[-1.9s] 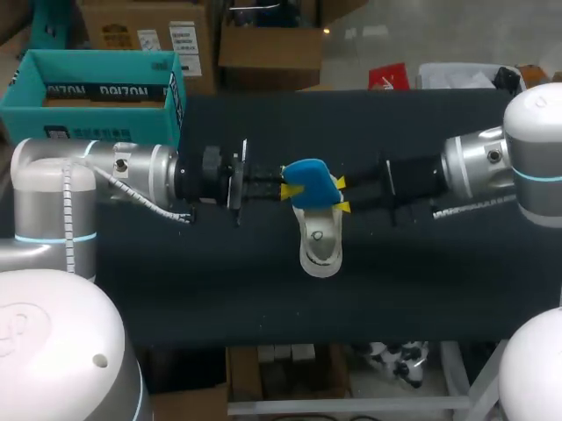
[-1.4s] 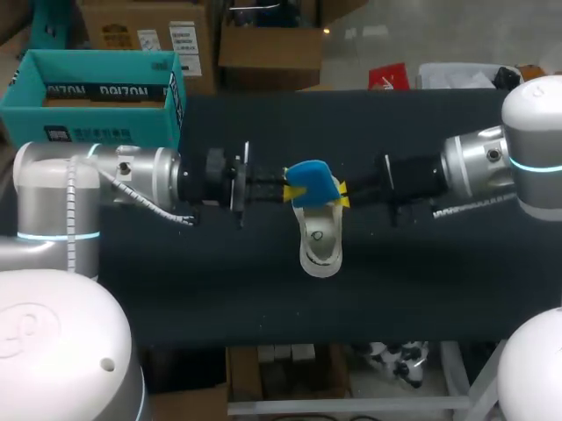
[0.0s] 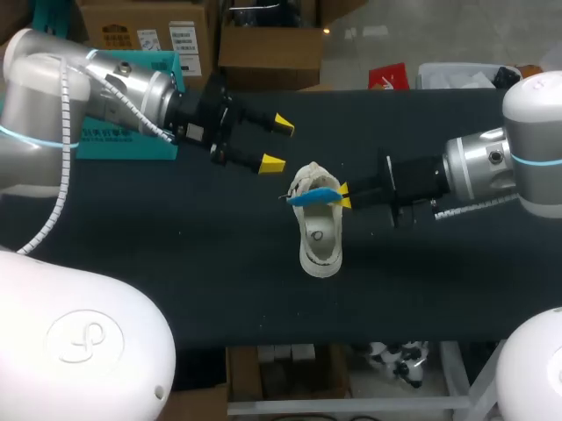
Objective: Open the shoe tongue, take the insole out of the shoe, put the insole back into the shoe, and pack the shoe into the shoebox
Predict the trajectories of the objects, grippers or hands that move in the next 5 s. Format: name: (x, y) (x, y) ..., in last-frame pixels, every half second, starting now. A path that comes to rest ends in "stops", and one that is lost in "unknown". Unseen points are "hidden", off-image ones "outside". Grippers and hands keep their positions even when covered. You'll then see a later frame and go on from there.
blue and white insole: (315, 199) (321, 199) (320, 205) (316, 215) (314, 218) (314, 218) (314, 218) (309, 219) (308, 226) (309, 226) (303, 224)
robot's left gripper: (281, 142) (275, 136) (268, 138) (265, 145) (264, 145) (264, 144) (265, 144) (263, 152) (264, 178) (270, 200) (281, 210)
robot's right gripper: (339, 201) (343, 206) (340, 210) (335, 220) (332, 222) (332, 222) (332, 222) (328, 224) (333, 232) (335, 233) (328, 231)

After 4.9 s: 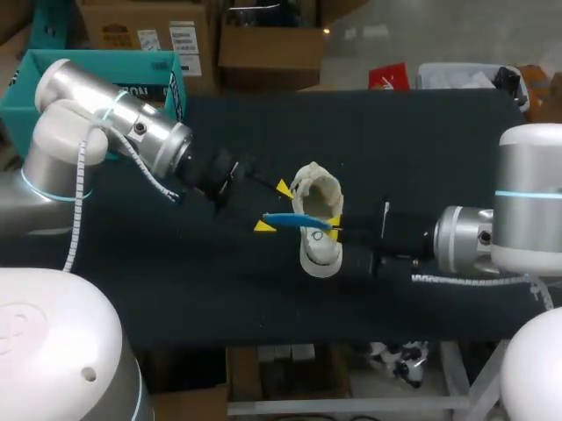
blue and white insole: (303, 224) (305, 227) (306, 230) (309, 231) (314, 230) (317, 228) stops
robot's left gripper: (278, 209) (289, 215) (293, 220) (299, 219) (305, 219) (307, 219) (310, 216) (309, 216) (310, 215) (306, 215) (301, 218)
robot's right gripper: (329, 231) (326, 234) (328, 237) (335, 239) (336, 238) (342, 235) (343, 229) (340, 233) (339, 231) stops

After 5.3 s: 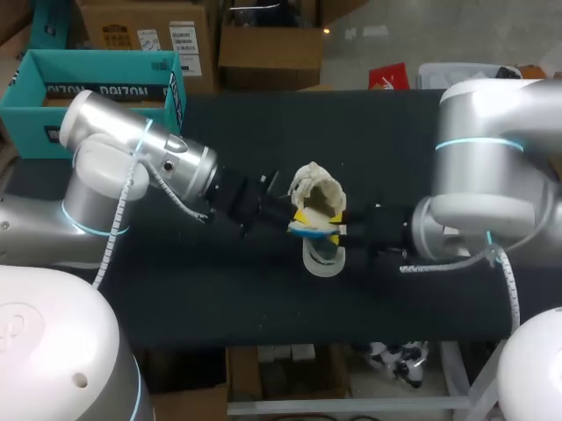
blue and white insole: (316, 224) (316, 220) (318, 220) (320, 220) (321, 221) (323, 222) stops
robot's left gripper: (302, 221) (303, 221) (307, 221) (314, 222) (304, 220) (309, 224) (311, 230) (313, 230) (318, 228) (318, 228) (312, 230)

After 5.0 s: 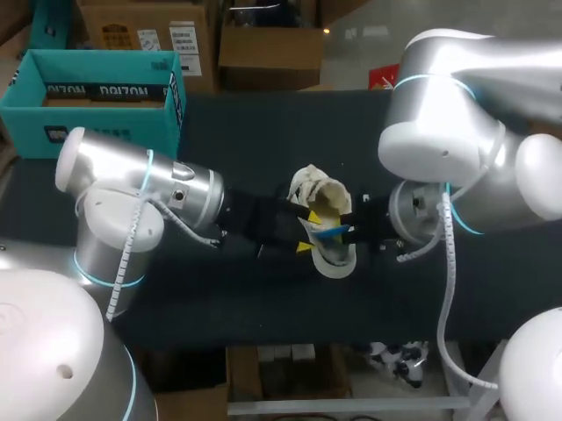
robot's left gripper: (312, 230) (314, 230) (319, 230) (317, 234) (318, 227) (321, 226) (321, 228) (321, 230) (322, 232) (319, 229) (302, 216)

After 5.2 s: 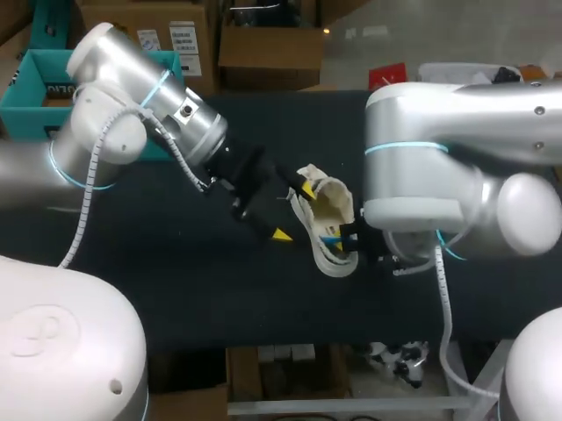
robot's left gripper: (296, 213) (293, 213) (287, 212) (275, 190) (273, 182) (276, 182) (275, 187) (276, 187) (278, 189) (285, 188) (288, 195)
robot's right gripper: (342, 241) (346, 248) (337, 240) (332, 242) (335, 247) (339, 236) (367, 223) (374, 212) (380, 203) (387, 205) (399, 192)

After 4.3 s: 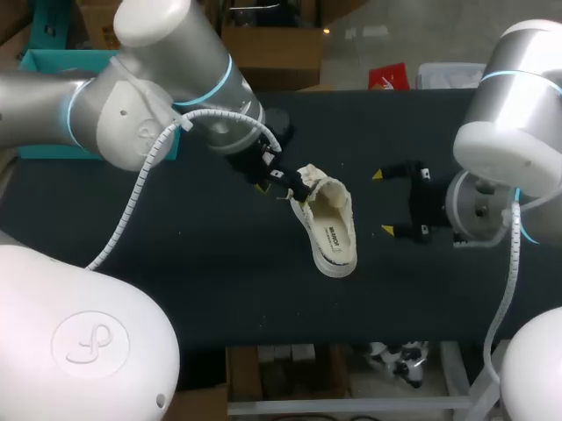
robot's left gripper: (282, 189) (287, 191) (292, 195) (293, 204) (296, 208) (296, 210) (301, 209) (305, 210) (304, 208) (306, 206) (299, 203)
robot's right gripper: (386, 203) (395, 198) (400, 194) (401, 189) (402, 190) (402, 190) (403, 184) (405, 186) (406, 181) (406, 180) (406, 176)

